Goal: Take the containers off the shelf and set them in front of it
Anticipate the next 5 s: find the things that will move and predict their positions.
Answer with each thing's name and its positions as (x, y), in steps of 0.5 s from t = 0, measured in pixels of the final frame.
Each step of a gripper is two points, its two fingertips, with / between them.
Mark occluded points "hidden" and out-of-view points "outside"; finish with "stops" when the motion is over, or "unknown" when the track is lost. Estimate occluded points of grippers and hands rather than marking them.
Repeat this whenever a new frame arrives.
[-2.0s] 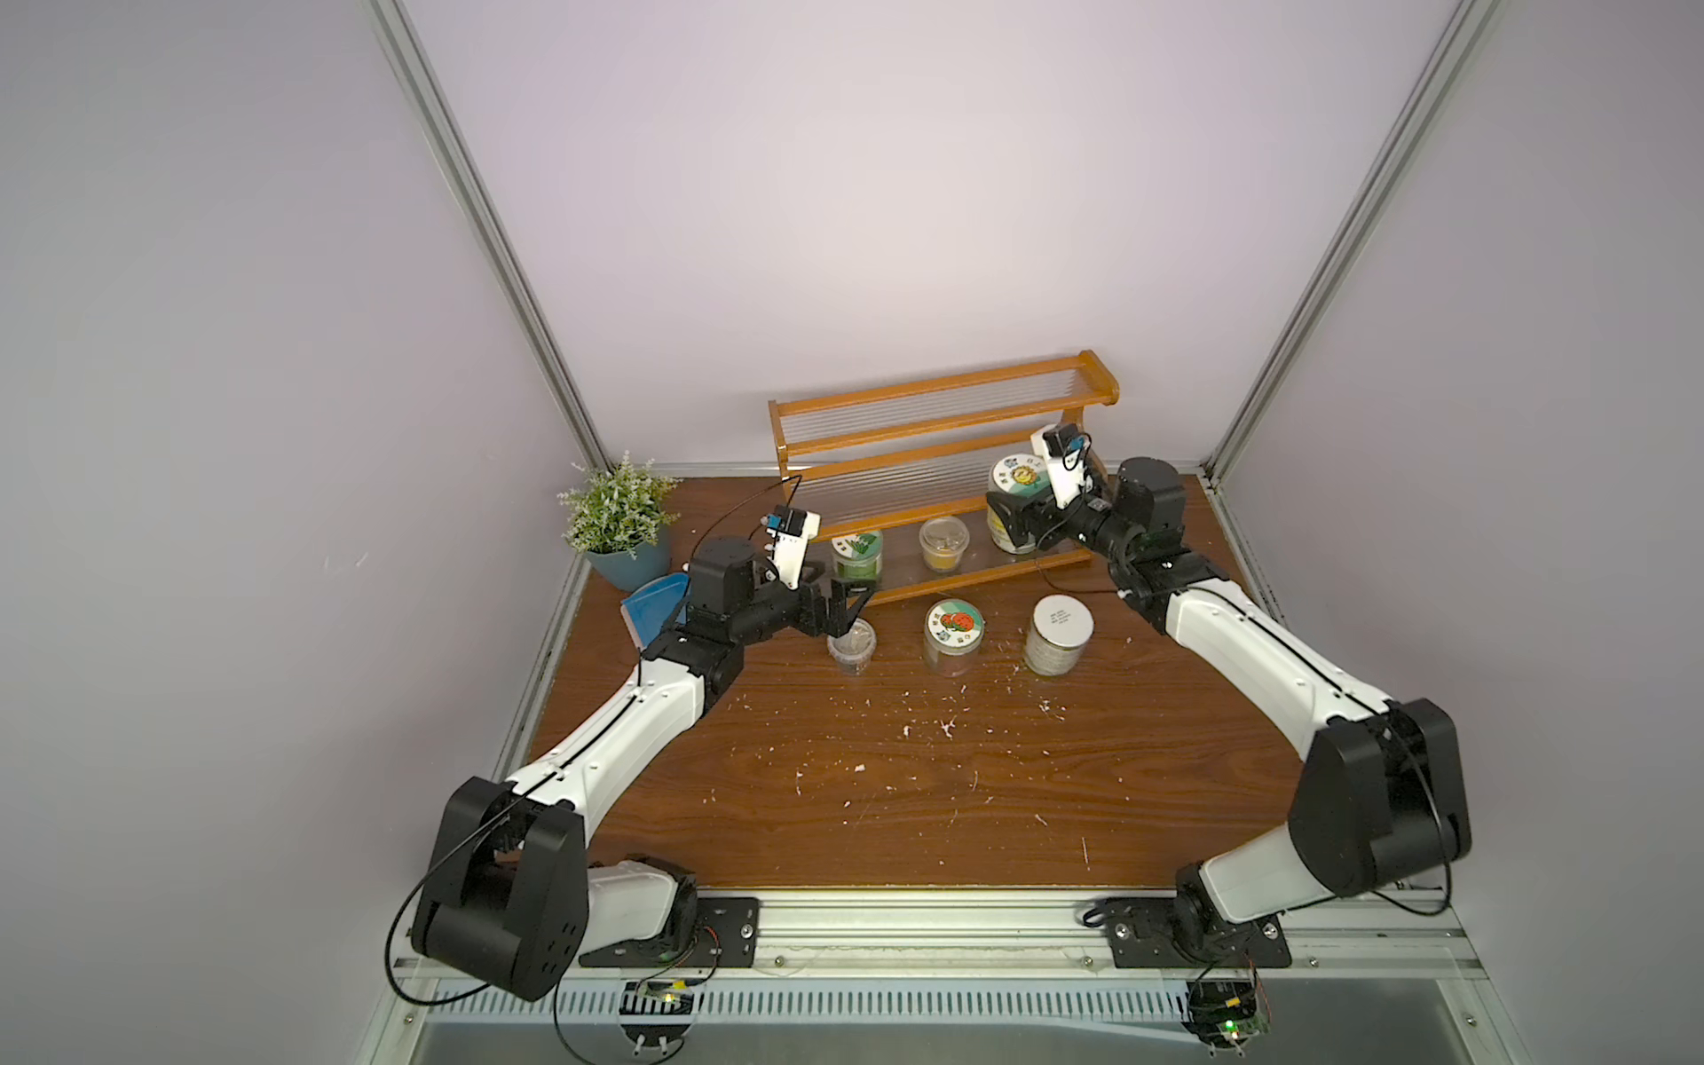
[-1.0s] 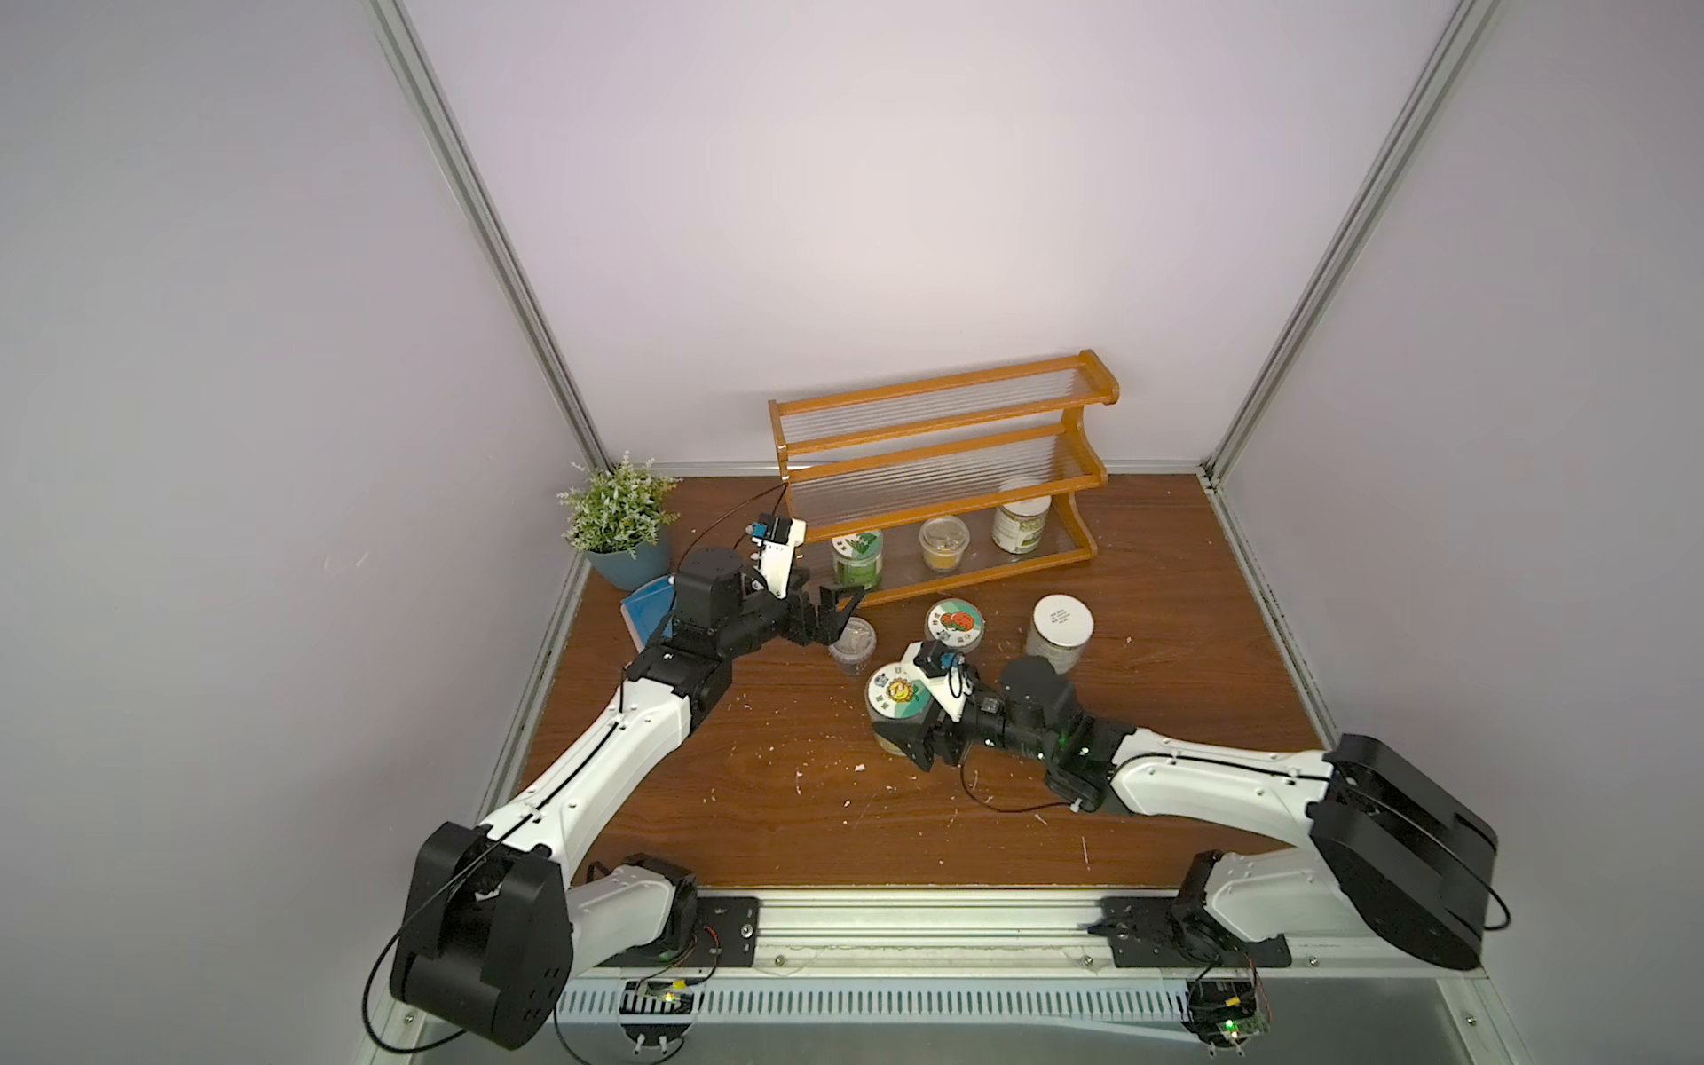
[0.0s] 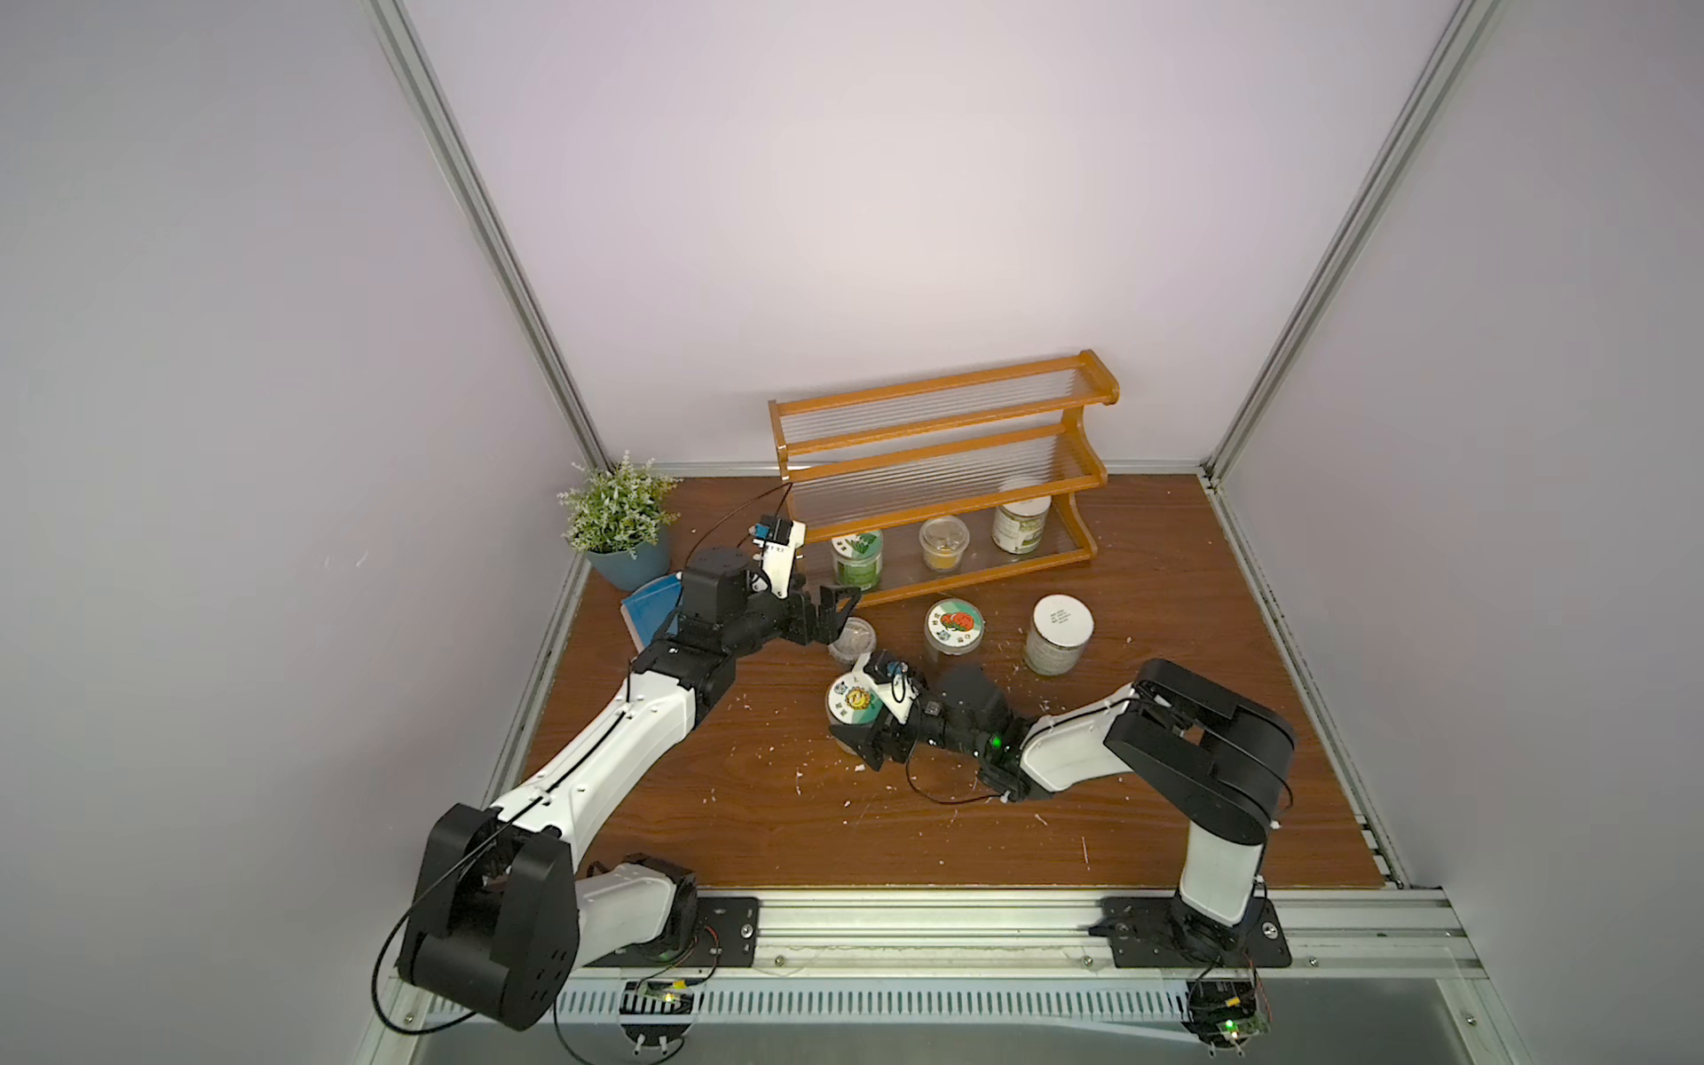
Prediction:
robot's left gripper: (805, 578)/(858, 592) (803, 577)/(857, 592) (820, 581)/(875, 595) (833, 556)/(891, 568) (826, 551)/(885, 559) (831, 545)/(889, 553) (836, 541)/(893, 549) (838, 542)/(889, 550) (837, 531)/(889, 539) (831, 537)/(891, 547) (829, 547)/(888, 558)
robot's right gripper: (830, 730)/(859, 673) (846, 728)/(875, 665) (938, 654)/(976, 599) (978, 636)/(1021, 588) stops

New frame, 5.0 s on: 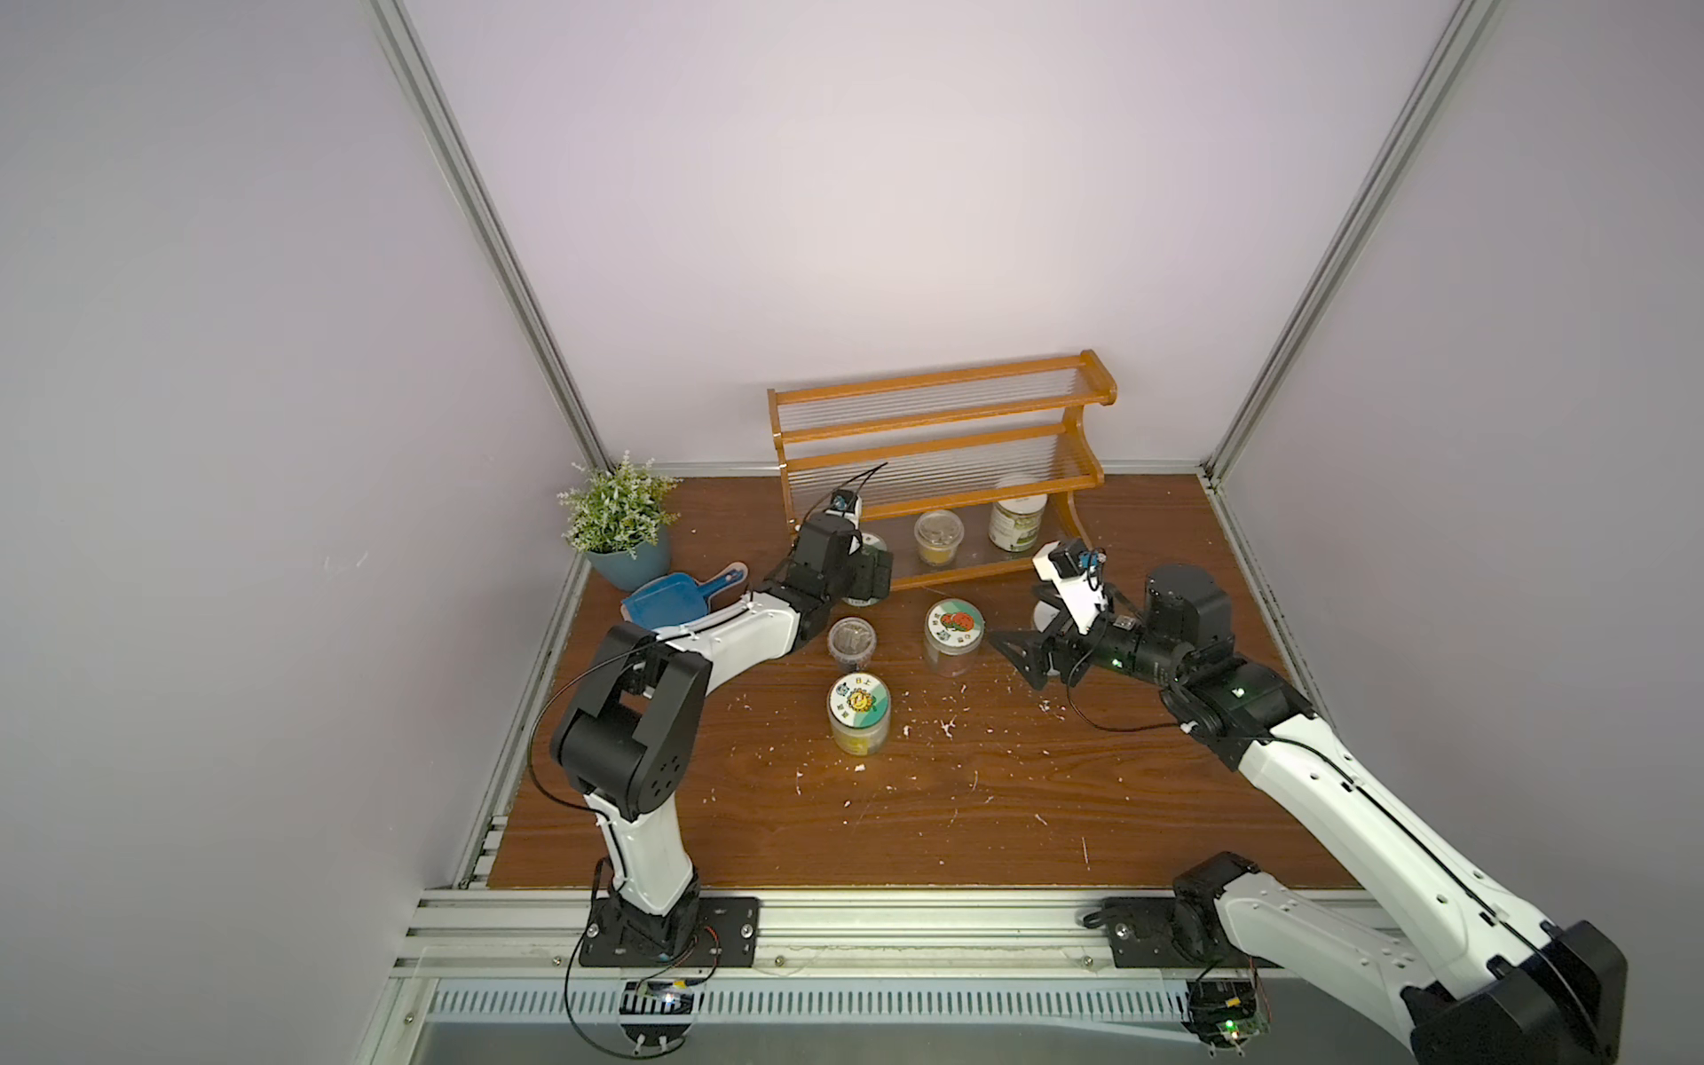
jar with green label: (863, 570) (863, 570) (862, 570) (861, 568) (860, 567) (864, 569) (874, 576) (926, 644) (961, 698) (970, 710) (970, 709)
robot's left gripper: (830, 547)/(888, 558) (834, 549)/(892, 559) (830, 556)/(888, 567) (835, 555)/(891, 564) (842, 550)/(889, 558) (841, 548)/(890, 558) (848, 562)/(900, 575) (910, 613)/(962, 640) (948, 676)/(994, 711) (958, 680)/(1001, 722) (957, 665)/(1005, 715)
robot's right gripper: (988, 634)/(1029, 587) (987, 635)/(1029, 588) (987, 635)/(1028, 588) (987, 636)/(1028, 588) (987, 638)/(1028, 591) (987, 638)/(1028, 591) (985, 644)/(1024, 596) (1007, 658)/(1043, 605) (1047, 658)/(1101, 625) stops

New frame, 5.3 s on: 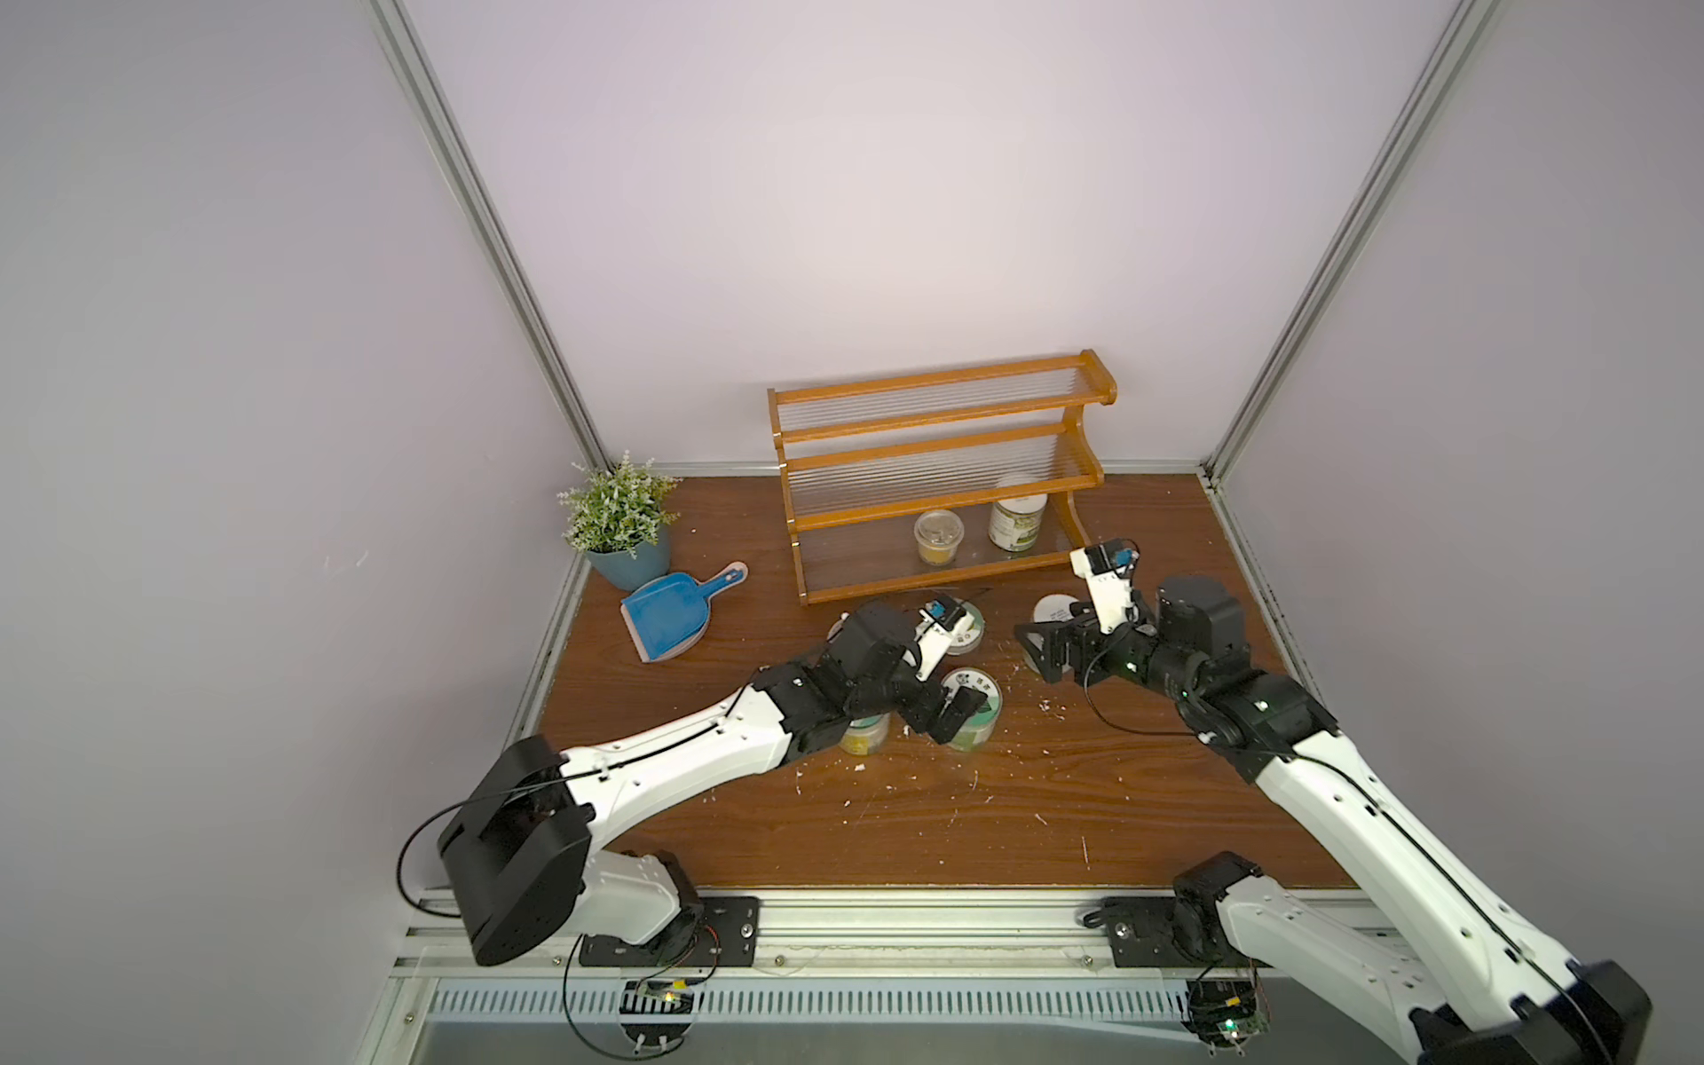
small clear tub of seeds: (937, 538) (937, 538) (937, 538) (937, 538) (937, 538) (937, 538) (947, 543) (958, 546) (989, 564) (1038, 620) (1063, 706)
robot's left gripper: (931, 647)/(982, 696) (860, 624)/(916, 658) stops
robot's right gripper: (1013, 629)/(1068, 605) (946, 596)/(994, 578) (920, 550)/(969, 533) (910, 533)/(958, 516) (911, 532)/(959, 514) (914, 531)/(956, 515) (925, 539)/(966, 522) (934, 540)/(977, 521) (963, 569)/(1007, 546) (1015, 634)/(1062, 609) (1038, 712)/(1087, 699)

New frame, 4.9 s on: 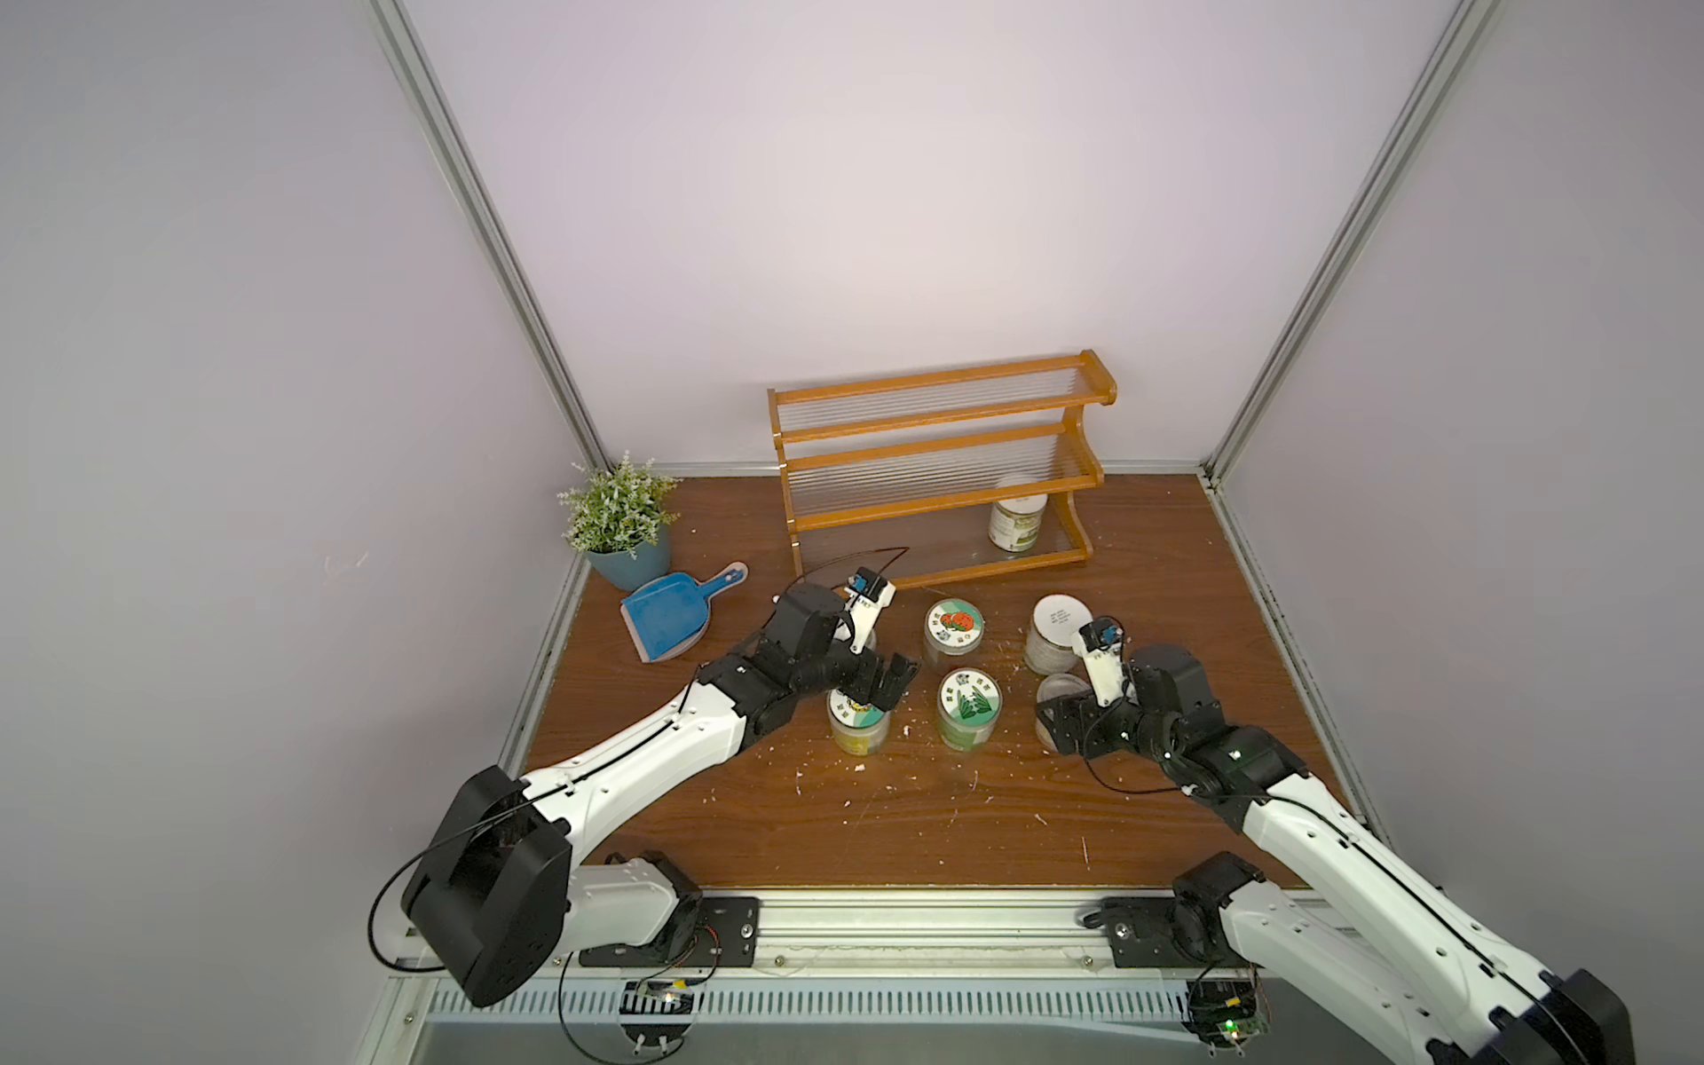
white-lidded can: (1017, 514) (1017, 514) (1017, 514) (1017, 514) (1017, 514) (1017, 514) (1017, 516) (1017, 522) (1007, 535) (995, 575) (959, 683)
robot's left gripper: (865, 633)/(919, 666) (866, 634)/(920, 668) (866, 634)/(920, 668) (866, 633)/(920, 667) (865, 632)/(919, 665) (861, 634)/(915, 667) (861, 633)/(916, 666) (861, 633)/(916, 666) (861, 633)/(916, 666) (859, 635)/(913, 667) (831, 623)/(888, 651)
robot's right gripper: (1035, 708)/(1082, 692) (1036, 703)/(1087, 695) (1034, 690)/(1098, 682) (1013, 576)/(1075, 563) (1007, 534)/(1063, 524) (993, 505)/(1045, 493) (991, 503)/(1038, 492) (994, 516)/(1040, 503) (984, 533)/(1028, 516) (967, 554)/(1011, 525) (937, 716)/(964, 654)

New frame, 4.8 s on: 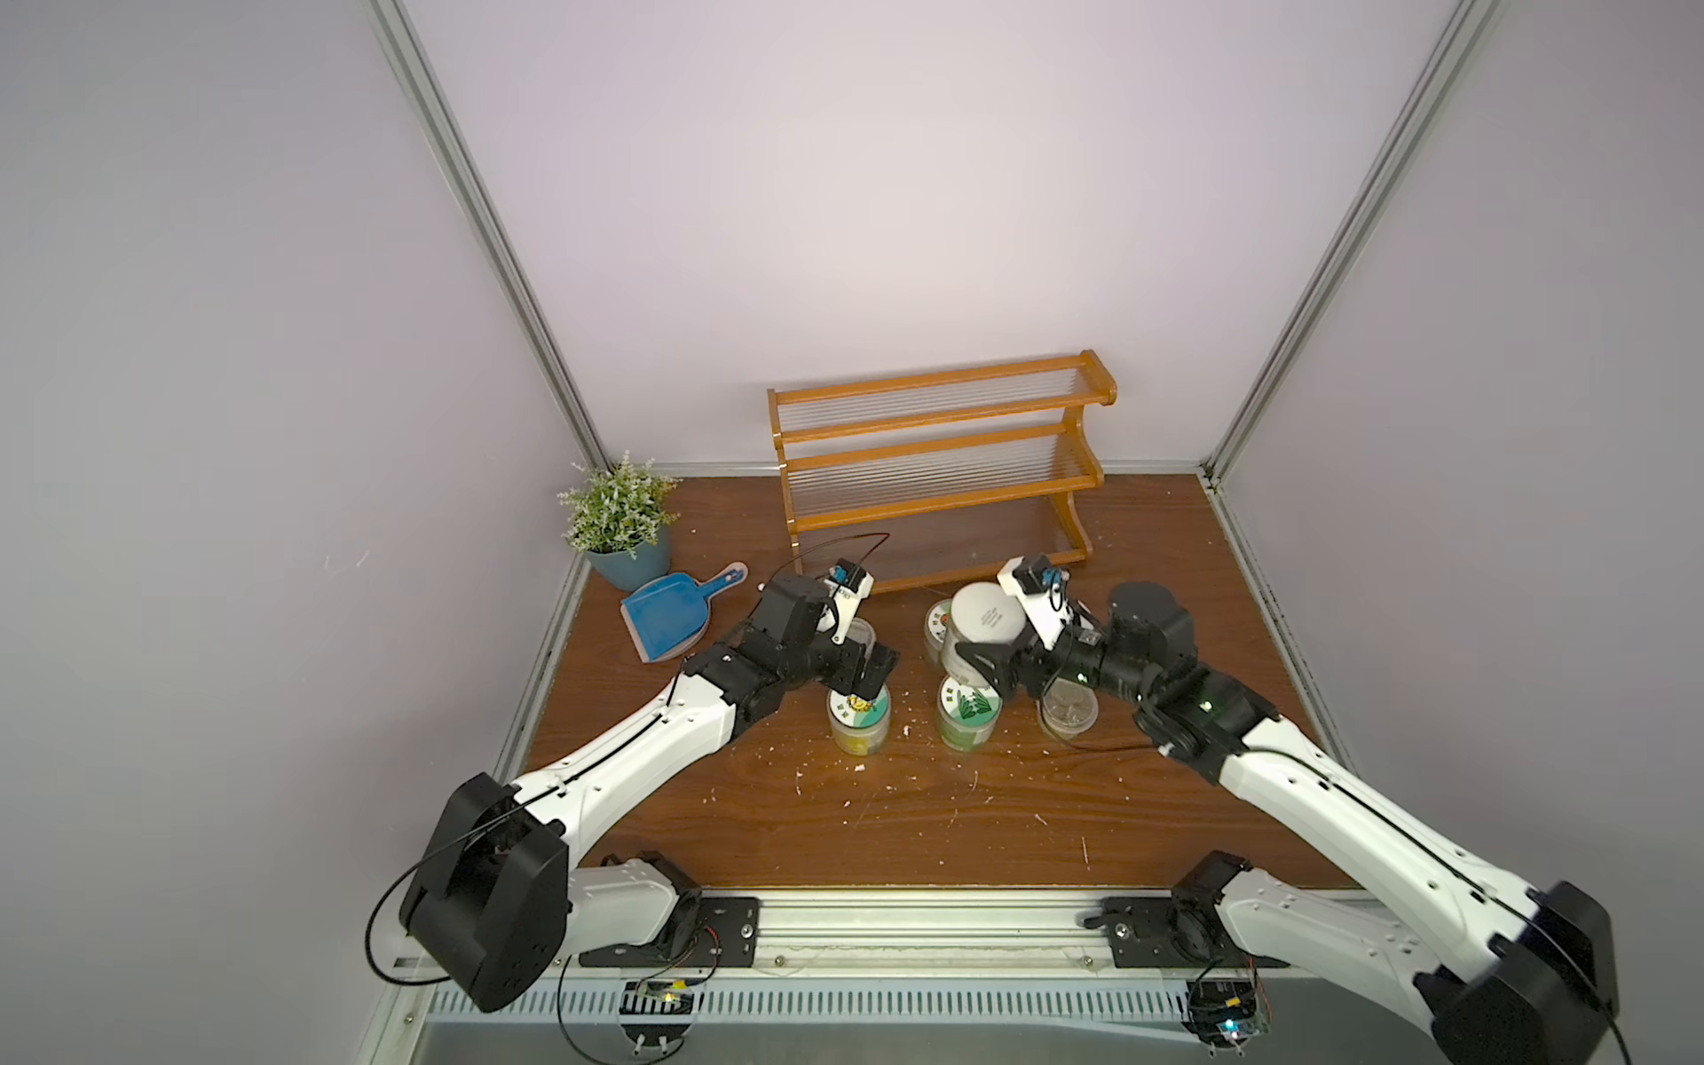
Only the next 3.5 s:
white-lidded can: (985, 634) (920, 757) (877, 804) stops
robot's left gripper: (841, 629)/(897, 657) (812, 614)/(872, 639) (801, 623)/(862, 646) (795, 624)/(856, 645) (712, 628)/(780, 625) (656, 639)/(723, 625) (659, 609)/(724, 599) (657, 612)/(723, 602)
robot's right gripper: (957, 646)/(995, 598) (902, 811)/(918, 741) (859, 836)/(876, 768) (855, 839)/(871, 762) (943, 691)/(986, 637) (1133, 633)/(1203, 645) (1129, 626)/(1195, 636) (1102, 616)/(1167, 615)

